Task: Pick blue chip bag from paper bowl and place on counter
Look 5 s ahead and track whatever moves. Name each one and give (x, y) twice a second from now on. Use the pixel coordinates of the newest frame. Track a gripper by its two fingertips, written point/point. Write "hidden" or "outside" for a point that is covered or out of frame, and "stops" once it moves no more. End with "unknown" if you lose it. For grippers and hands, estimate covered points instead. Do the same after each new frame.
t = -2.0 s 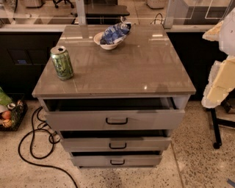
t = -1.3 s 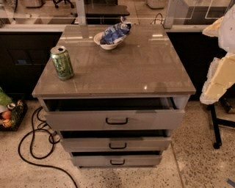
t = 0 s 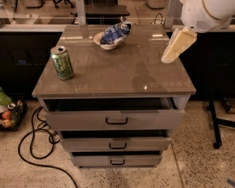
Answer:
robot gripper with yellow fingers: (166, 61)/(178, 1) (162, 57)/(174, 0) (150, 51)/(158, 1) (140, 48)/(148, 4) (134, 46)/(141, 5) (130, 44)/(137, 6) (126, 43)/(134, 8) (124, 41)/(130, 13) (123, 36)/(127, 19) (123, 33)/(124, 23) (122, 31)/(123, 25)

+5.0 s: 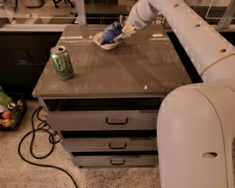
blue chip bag: (115, 33) (117, 32) (122, 30) (126, 18) (135, 9) (145, 5) (154, 5) (151, 12) (144, 43) (138, 59) (137, 59)
robot gripper with yellow fingers: (122, 31)/(123, 25) (123, 29)/(124, 24) (126, 24)/(127, 19) (130, 10)/(131, 6) (139, 3)/(140, 0) (150, 0)/(150, 0) (160, 0)/(161, 0) (159, 8)/(160, 7) (151, 31)/(152, 26) (145, 50)/(147, 44) (144, 50)/(146, 44)

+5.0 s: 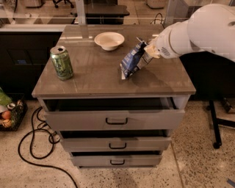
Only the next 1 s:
blue chip bag: (137, 59) (139, 61) (142, 69)
robot gripper with yellow fingers: (144, 50)/(146, 44) (142, 53)/(148, 43) (136, 64)/(152, 39)

